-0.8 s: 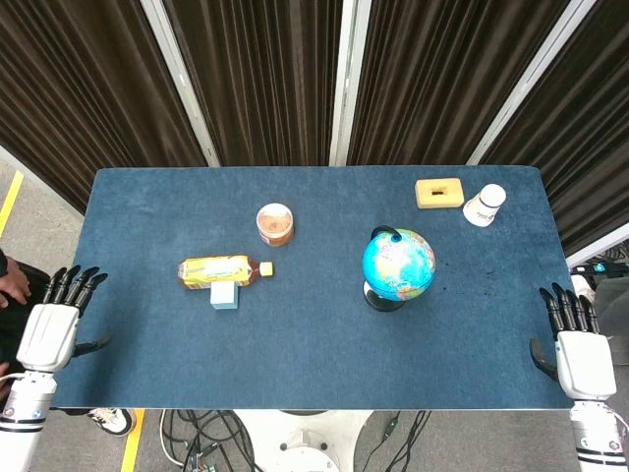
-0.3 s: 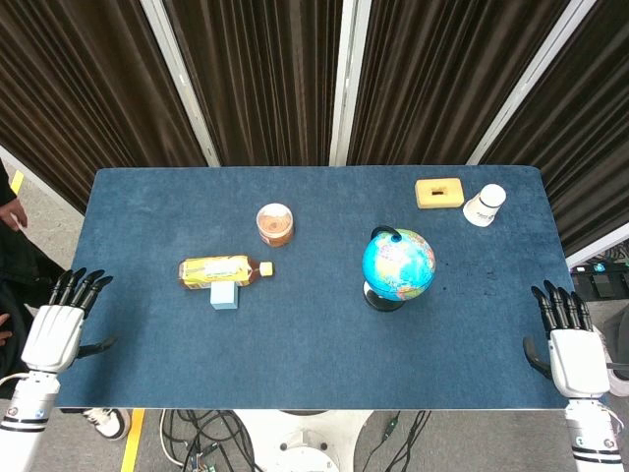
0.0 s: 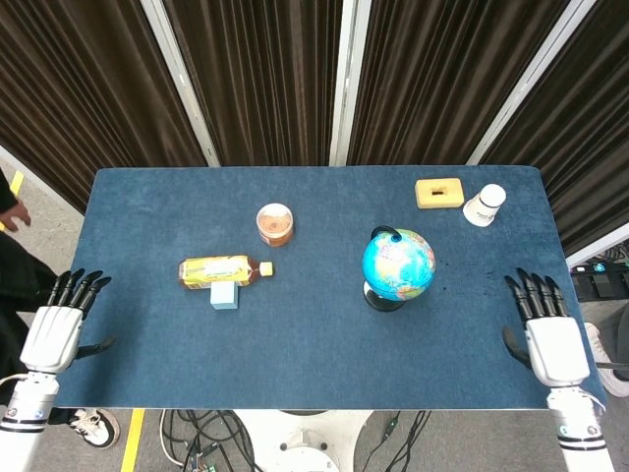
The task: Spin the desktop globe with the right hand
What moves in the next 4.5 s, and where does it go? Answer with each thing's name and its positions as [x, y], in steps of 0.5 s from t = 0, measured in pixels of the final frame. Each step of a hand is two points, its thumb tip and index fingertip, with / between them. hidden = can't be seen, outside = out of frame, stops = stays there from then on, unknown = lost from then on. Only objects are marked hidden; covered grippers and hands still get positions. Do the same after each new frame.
right robot hand: [505, 327]/[506, 276] [437, 317]/[420, 270] [429, 316]/[412, 269] [460, 304]/[450, 254] [449, 308]/[436, 261] [442, 312]/[427, 264] [446, 308]/[433, 259] [456, 306]/[446, 258] [443, 318]/[430, 274] [437, 323]/[422, 278]

